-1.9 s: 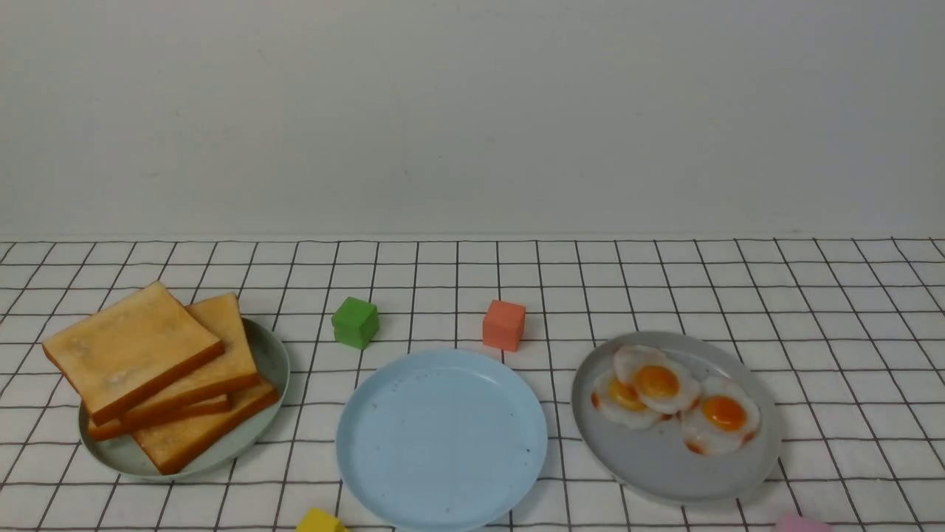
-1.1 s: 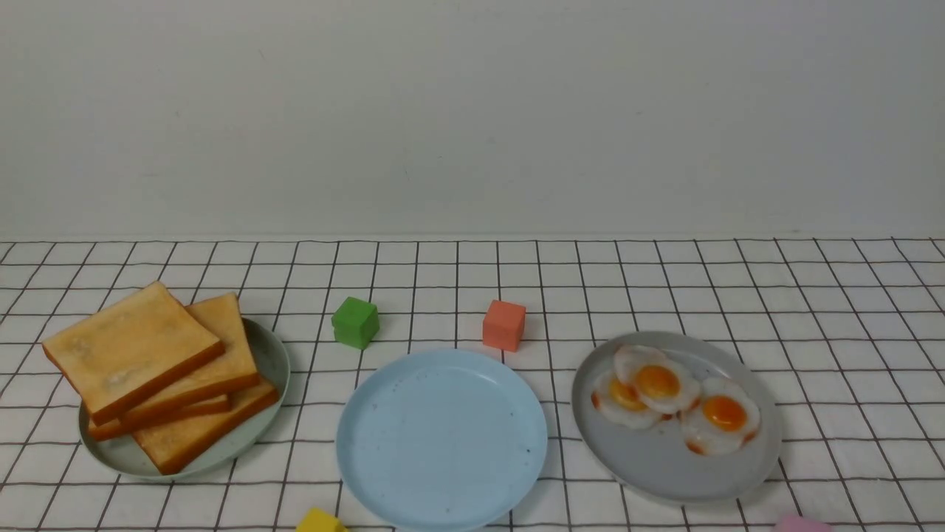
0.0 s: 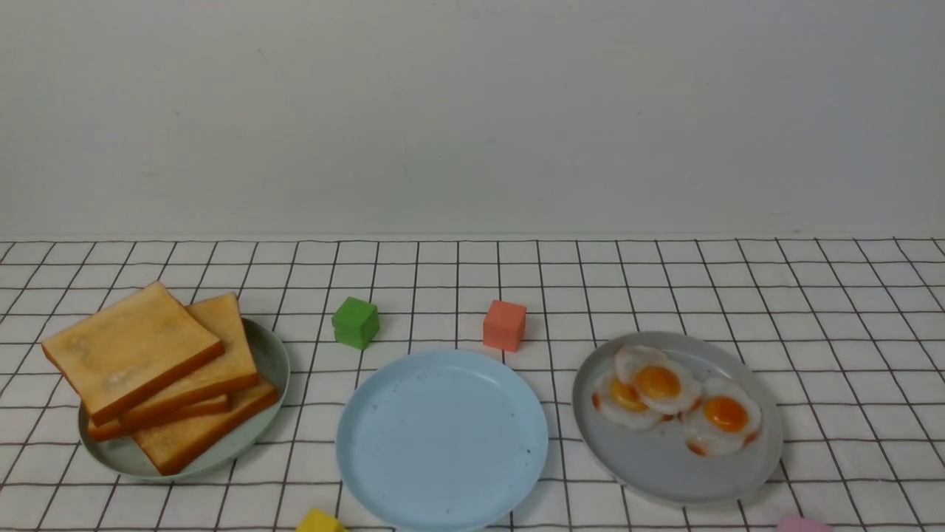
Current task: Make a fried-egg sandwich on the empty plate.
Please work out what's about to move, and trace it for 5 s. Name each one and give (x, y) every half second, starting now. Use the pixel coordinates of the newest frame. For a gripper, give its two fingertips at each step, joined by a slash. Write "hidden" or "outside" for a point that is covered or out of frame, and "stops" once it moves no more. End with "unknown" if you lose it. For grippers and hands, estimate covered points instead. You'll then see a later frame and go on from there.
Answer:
robot's left gripper: outside outside outside outside (14, 457)/(37, 422) (124, 385)/(143, 354) (11, 320)/(37, 286) outside/(36, 326) (30, 359)/(61, 329) (36, 359)/(78, 320) (59, 352)/(98, 315)
robot's right gripper: outside outside outside (833, 257)/(868, 261) (700, 381)/(733, 378) (633, 416)/(663, 407) stops

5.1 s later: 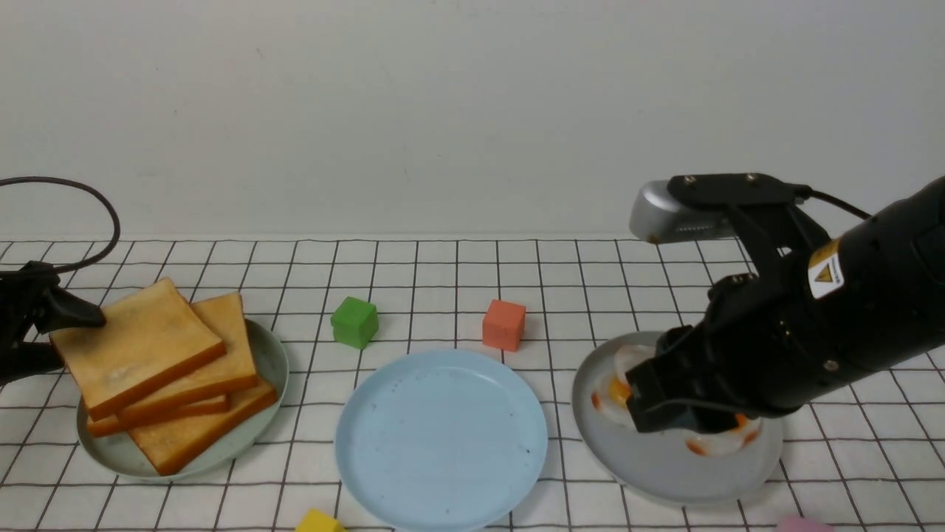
toast slice: (137, 347) (238, 371) (339, 395) (440, 418) (447, 422) stops
robot's left gripper: (63, 352)/(101, 314) (66, 323)/(70, 318) (221, 218)/(224, 214) (400, 358)/(405, 356) (372, 331)/(423, 326) (338, 329)/(379, 331) (279, 400)/(279, 400) (323, 424)/(323, 424) stops
robot's right gripper: (632, 417)/(661, 407) (634, 419)/(663, 409) (717, 392)/(749, 382) (724, 406)/(758, 396) (721, 404)/(756, 396) (684, 346)/(722, 344) (769, 339)/(807, 350) (715, 335)/(745, 337) (669, 367)/(696, 368) (668, 380)/(673, 380) (674, 346)/(676, 346)

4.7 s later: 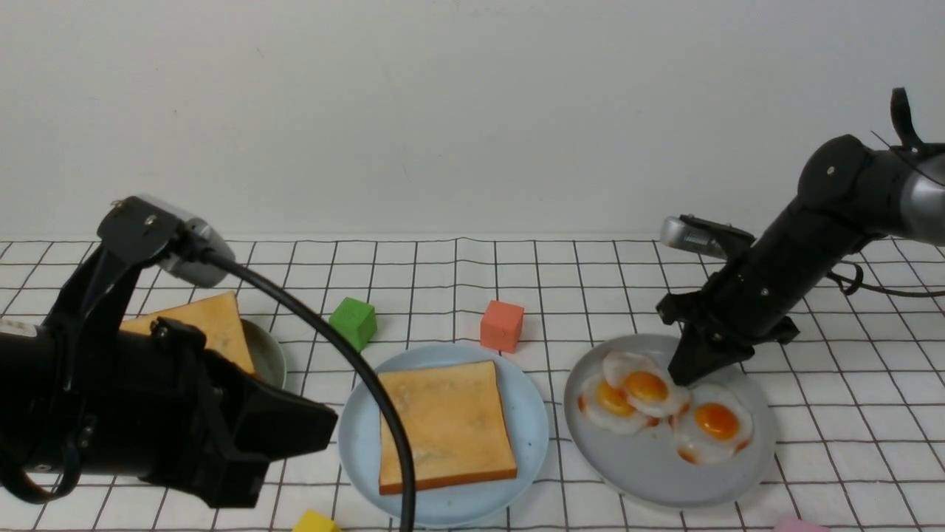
toast slice: (180, 358) (180, 358) (180, 358) (180, 358) (180, 358) (180, 358) (180, 358) (182, 356) (189, 350) (224, 313) (362, 356)
fried egg: (645, 384) (644, 384) (645, 386) (647, 385) (522, 401) (457, 411) (452, 414) stops
robot's left gripper: (324, 429)/(326, 430) (323, 429)/(326, 431) (322, 428)/(326, 432) (322, 428)/(327, 432) (320, 424)/(327, 430) (316, 410)/(326, 416) (187, 342)/(207, 333) (70, 373)/(122, 343) (120, 384)/(158, 360) (115, 364)/(137, 352) (288, 351)/(307, 346)
robot's right gripper: (673, 377)/(673, 377) (640, 369)/(655, 362) (599, 409)/(625, 391) (615, 400)/(617, 398) (512, 377)/(514, 375) (412, 417)/(431, 410) (510, 287)/(566, 265) (563, 342)/(620, 314) (550, 363)/(605, 334) (554, 374)/(608, 343) (559, 384)/(613, 352)

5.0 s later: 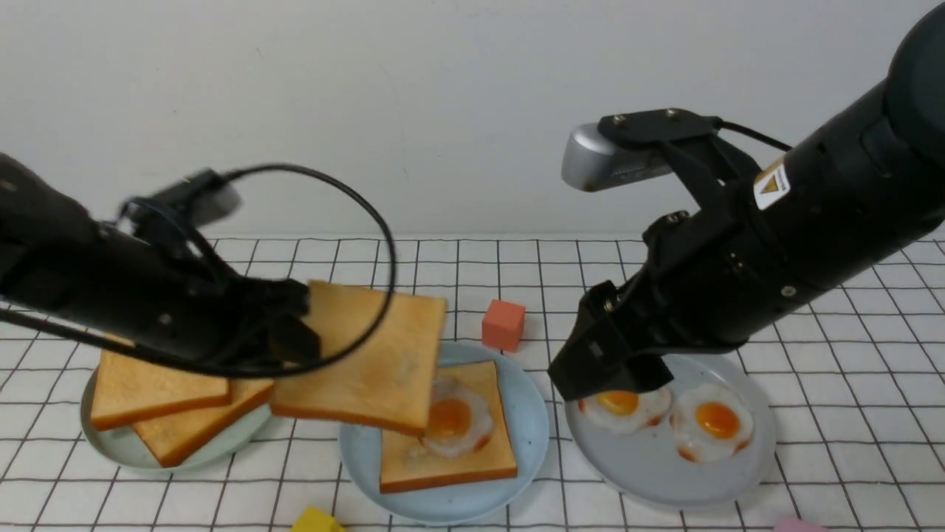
toast slice: (362, 356) (440, 390) (450, 409) stops
robot's left gripper: (288, 351)/(307, 346) (381, 397)/(397, 390) (385, 420)/(413, 410) (308, 390)/(363, 388) (193, 424)/(193, 424) outside outside outside outside stops
robot's right gripper: (559, 384)/(613, 352) (561, 388)/(615, 355) (561, 382)/(611, 351) (689, 270)/(689, 270) outside outside outside outside outside outside outside

